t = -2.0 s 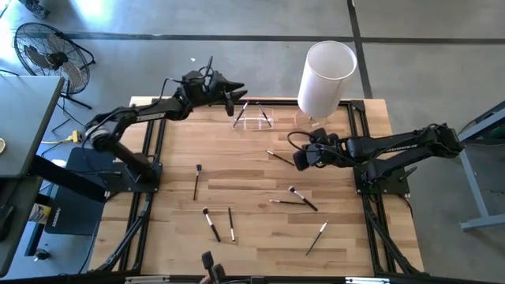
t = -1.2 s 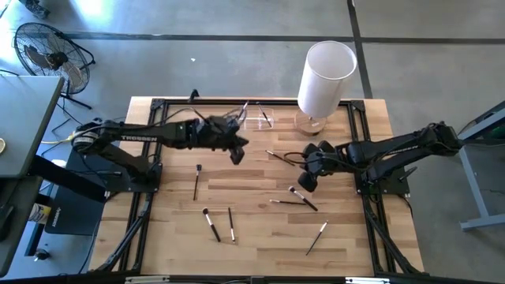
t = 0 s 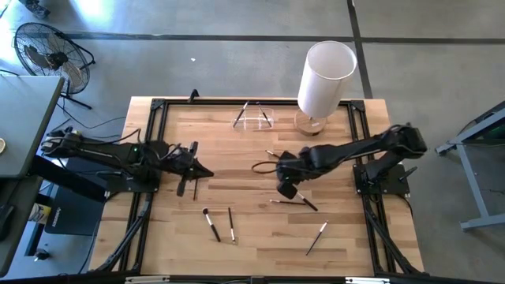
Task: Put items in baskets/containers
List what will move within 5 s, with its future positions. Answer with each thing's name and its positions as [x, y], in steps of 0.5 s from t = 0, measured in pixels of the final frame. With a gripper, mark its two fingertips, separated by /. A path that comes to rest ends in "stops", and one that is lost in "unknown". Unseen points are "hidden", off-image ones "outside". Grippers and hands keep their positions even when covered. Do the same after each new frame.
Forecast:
thick makeup brush with white ferrule: [303, 199] [303, 199] [303, 199] [300, 196] [274, 158] [264, 117] [263, 116] [253, 118] stops
robot's left gripper: [214, 175]/[214, 175] [213, 176]/[213, 176] [212, 177]/[212, 177] [213, 175]/[213, 175] [215, 161]/[215, 161] [215, 154]/[215, 154] [215, 153]/[215, 153] [215, 154]/[215, 154] [215, 154]/[215, 156] [212, 142]/[215, 148] [197, 143]/[203, 147]
robot's right gripper: [290, 176]/[291, 176] [291, 188]/[295, 182] [292, 192]/[295, 187] [291, 189]/[291, 189] [255, 147]/[255, 146] [247, 100]/[247, 100] [248, 102]/[249, 100] [246, 110]/[248, 105] [260, 144]/[260, 142] [289, 167]/[289, 167] [307, 168]/[307, 168]

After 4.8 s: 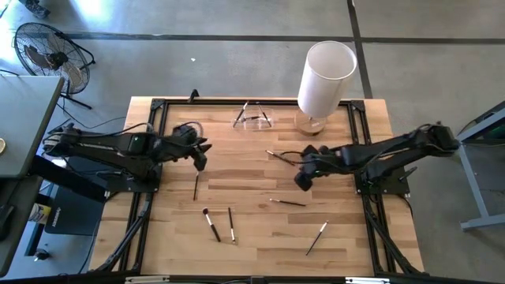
slim all-black makeup brush: [196, 182] [196, 182] [196, 182] [196, 182] [196, 182] [196, 182] [199, 182] [213, 174] [240, 148] [251, 112] [250, 103]
robot's left gripper: [207, 139]/[212, 144] [195, 161]/[202, 163] [196, 160]/[203, 162] [197, 164]/[203, 165] [196, 165]/[203, 166] [196, 166]/[203, 167] [200, 169]/[202, 169] [209, 166]/[209, 166] [246, 136]/[246, 136] [253, 92]/[253, 92] [249, 94]/[249, 94]
robot's right gripper: [300, 170]/[300, 170] [311, 162]/[311, 162] [311, 164]/[311, 164] [311, 164]/[311, 164] [311, 163]/[311, 163] [311, 163]/[311, 163] [311, 163]/[311, 163] [311, 163]/[311, 163] [310, 164]/[310, 164] [311, 159]/[311, 159] [313, 149]/[313, 149]

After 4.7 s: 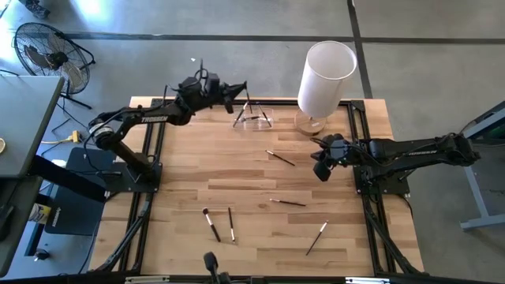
slim all-black makeup brush: [249, 97] [251, 108] [250, 110] [255, 112] stops
robot's left gripper: [245, 86]/[245, 86] [251, 99]/[251, 99] [249, 97]/[250, 98] [251, 94]/[254, 101] [250, 99]/[255, 106] [241, 132]/[242, 133] [238, 154]/[238, 154] [212, 158]/[212, 158] [208, 164]/[208, 164] stops
robot's right gripper: [311, 156]/[311, 156] [312, 147]/[312, 147] [312, 144]/[312, 144] [312, 145]/[312, 145] [311, 147]/[311, 147] [311, 147]/[311, 147] [311, 148]/[311, 148] [297, 160]/[297, 160] [313, 196]/[313, 196] [324, 218]/[330, 218] [325, 221]/[331, 221]

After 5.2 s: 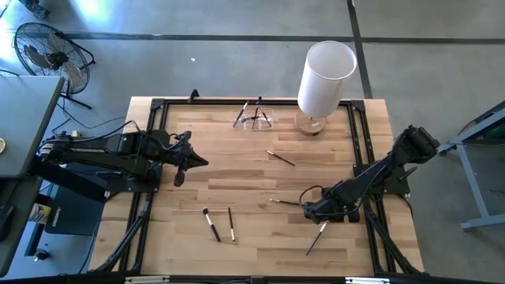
thin makeup brush with white ferrule: [317, 237] [318, 238] [319, 238] [316, 231] [297, 199] [277, 150] [263, 117] stops
robot's left gripper: [208, 163]/[208, 163] [208, 163]/[208, 163] [208, 164]/[208, 164] [208, 162]/[208, 162] [209, 157]/[209, 157] [209, 146]/[209, 146] [208, 141]/[208, 141] [210, 143]/[210, 143] stops
robot's right gripper: [325, 222]/[330, 222] [327, 223]/[332, 223] [325, 224]/[329, 224] [320, 218]/[321, 218] [296, 184]/[296, 184] [274, 134]/[274, 134] [262, 104]/[262, 104] [262, 101]/[262, 100] [262, 106]/[265, 102] [267, 122]/[269, 118] [288, 158]/[288, 158]

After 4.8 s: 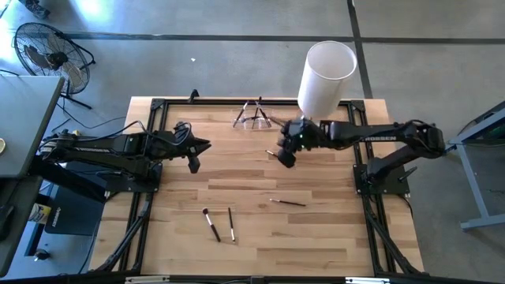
thick makeup brush with white ferrule: [211, 225] [211, 225] [211, 225] [211, 225] [211, 225] [211, 225] [212, 225] [214, 216] [226, 167] [237, 117] [238, 102]
robot's left gripper: [210, 142]/[211, 144] [210, 145]/[214, 150] [209, 167]/[215, 168] [202, 196]/[210, 195] [195, 205]/[208, 203] [200, 211]/[212, 209] [204, 211]/[210, 209] [214, 200]/[214, 200] [221, 151]/[221, 151] [242, 101]/[242, 101] [242, 87]/[242, 87]
robot's right gripper: [278, 145]/[278, 144] [300, 162]/[300, 161] [312, 172]/[312, 172] [316, 179]/[316, 179] [316, 180]/[316, 180] [316, 180]/[316, 180] [316, 180]/[316, 180] [316, 180]/[316, 180] [313, 177]/[313, 177] [311, 163]/[311, 163] [311, 153]/[311, 153]

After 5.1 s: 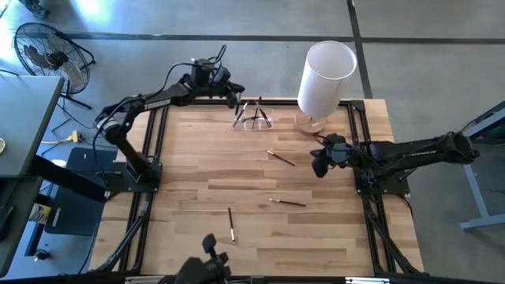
thick makeup brush with white ferrule: [238, 101] [242, 108] [242, 110] [242, 112] stops
robot's left gripper: [243, 88]/[243, 88] [248, 96]/[248, 96] [247, 99]/[248, 101] [241, 87]/[244, 92] [231, 110]/[235, 114] [226, 163]/[226, 163] [224, 171]/[224, 171] [210, 166]/[210, 166] stops
robot's right gripper: [311, 153]/[311, 153] [310, 150]/[310, 150] [311, 148]/[311, 148] [311, 146]/[311, 146] [309, 151]/[309, 151] [303, 158]/[303, 158] [284, 158]/[284, 158] [269, 151]/[269, 151] [266, 150]/[268, 147] [266, 154]/[268, 150] [266, 156]/[266, 156]

